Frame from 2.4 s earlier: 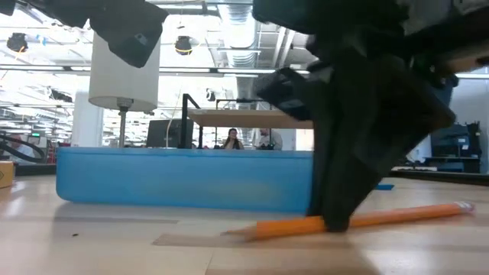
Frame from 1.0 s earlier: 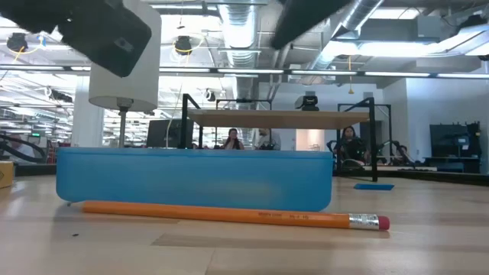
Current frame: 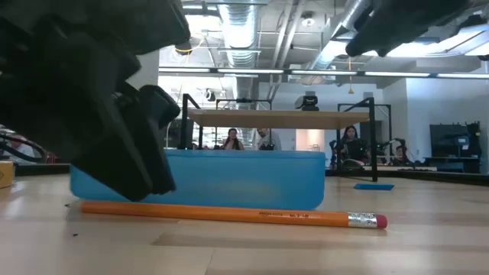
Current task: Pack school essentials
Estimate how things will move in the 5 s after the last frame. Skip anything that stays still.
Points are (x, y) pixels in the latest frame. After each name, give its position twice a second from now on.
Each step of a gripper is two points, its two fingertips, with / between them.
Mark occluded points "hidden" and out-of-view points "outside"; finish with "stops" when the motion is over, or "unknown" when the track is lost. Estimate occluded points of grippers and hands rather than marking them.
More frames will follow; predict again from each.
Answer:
translucent blue pencil case: (198, 180) (205, 180) (214, 179) (211, 178) (208, 178) (208, 178) (208, 178) (208, 178) (209, 178) (213, 179) (213, 179)
orange pencil: (226, 214) (226, 214) (226, 214) (226, 214) (226, 214) (227, 178) (229, 134) (230, 90) (225, 141) hidden hidden
robot's left gripper: (173, 191)/(152, 195) (182, 189)/(163, 191) (210, 177)/(196, 177) (148, 202)/(124, 210) (107, 231)/(84, 240) (86, 242)/(84, 242) (105, 192)/(105, 192) (130, 102)/(130, 102) (159, 144)/(159, 144) (170, 148)/(162, 150) (183, 76)/(175, 70)
robot's right gripper: (352, 48)/(351, 49) (348, 55)/(347, 56) (348, 57)/(347, 57) (348, 57)/(347, 58) (348, 57)/(347, 58) (348, 56)/(347, 57) (348, 57)/(347, 58) (348, 57)/(347, 58) (349, 57)/(348, 58) (342, 65)/(339, 68) (371, 133)/(368, 133)

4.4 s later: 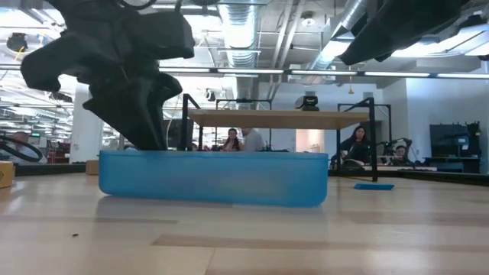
blue eraser: (374, 186) (374, 186) (374, 186) (374, 186) (374, 186) (374, 186) (375, 186) (374, 186) (371, 183) (369, 178) (363, 151)
robot's left gripper: (164, 153)/(159, 155) (182, 95)/(173, 93) (161, 35)/(150, 23) stops
robot's right gripper: (344, 60)/(342, 61) (370, 128)/(368, 128) (377, 156)/(376, 156) (379, 169)/(382, 174) (375, 182)/(384, 193) (378, 183)/(388, 194) (389, 186)/(400, 196) (384, 185)/(395, 195) (380, 200)/(384, 203) (379, 183)/(379, 183) (376, 145)/(376, 145)

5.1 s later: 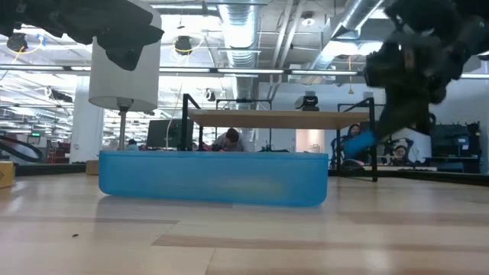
blue eraser: (361, 143) (308, 102) hidden hidden hidden hidden hidden hidden hidden hidden hidden
red and black scissors: hidden hidden hidden hidden hidden hidden hidden hidden hidden (194, 81) (250, 96)
robot's left gripper: (162, 34)/(151, 21) (162, 33)/(152, 21) (158, 40)/(147, 27) (120, 39)/(101, 22) outside outside outside outside outside (189, 76)/(185, 73) (274, 110)/(273, 108)
robot's right gripper: (373, 136)/(373, 136) (322, 97)/(322, 97) (292, 115)/(293, 126) (336, 36)/(329, 56) (356, 23)/(346, 44) (347, 27)/(338, 48) (344, 30)/(336, 50) (346, 32)/(337, 52) (346, 32)/(337, 51) (356, 20)/(348, 38) (367, 12)/(359, 28)

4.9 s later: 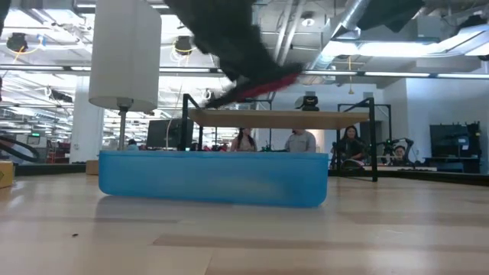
red and black scissors: (251, 88) (247, 129) (248, 186) stops
yellow pen: hidden hidden hidden hidden hidden hidden hidden hidden hidden (8, 119) (177, 92)
robot's left gripper: (277, 84)/(276, 82) (282, 126)/(281, 122) (276, 100)/(273, 91) (201, 60)/(193, 52) (108, 72)/(96, 61) (21, 85)/outside outside outside outside outside (154, 107)/(154, 107)
robot's right gripper: (367, 11)/(359, 26) (366, 19)/(358, 34) (365, 19)/(358, 34) (365, 31)/(358, 44) (351, 33)/(346, 45) (351, 32)/(346, 44) (350, 31)/(345, 43) (350, 30)/(345, 43) (350, 30)/(345, 43) (350, 31)/(345, 43) (345, 34)/(341, 46)

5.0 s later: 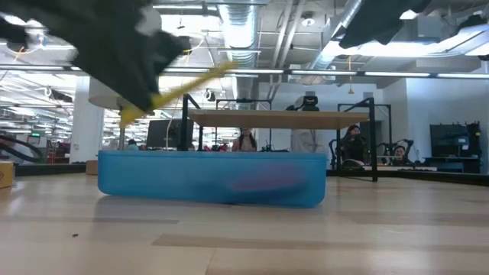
yellow pen: (177, 92) (191, 156) (190, 184) stops
green and gray patterned cloth: hidden hidden hidden hidden hidden hidden hidden hidden hidden (388, 108) (295, 108)
robot's left gripper: (154, 107)/(154, 107) (193, 130)/(181, 130) (176, 87)/(162, 83) (168, 1)/outside outside outside (155, 5)/(151, 1) (155, 6)/(151, 1) (155, 7)/(150, 2) (154, 8)/(149, 3) (144, 1)/outside
robot's right gripper: (345, 34)/(341, 46) (346, 35)/(342, 47) (365, 24)/(357, 39) outside outside outside outside outside outside outside (285, 101)/(283, 100)

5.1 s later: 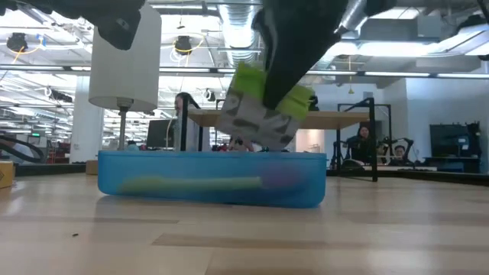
green and gray patterned cloth: (264, 108) (254, 151) (253, 158) stops
yellow and green crayon box: (3, 174) (3, 174) (3, 174) (3, 174) (3, 174) (3, 174) (11, 177) (21, 180) (25, 181) (28, 182) (32, 182)
robot's left gripper: (144, 1)/outside (144, 8)/(139, 3) (92, 32)/(87, 27) outside outside outside outside outside outside outside outside
robot's right gripper: (271, 108)/(268, 106) (263, 119)/(256, 117) (185, 70)/(187, 82) outside/(90, 15) (78, 4)/(88, 18) (103, 38)/(105, 40) (109, 100)/(109, 100) (107, 144)/(107, 144) (89, 143)/(90, 143) (81, 153)/(82, 153) (94, 161)/(95, 161)

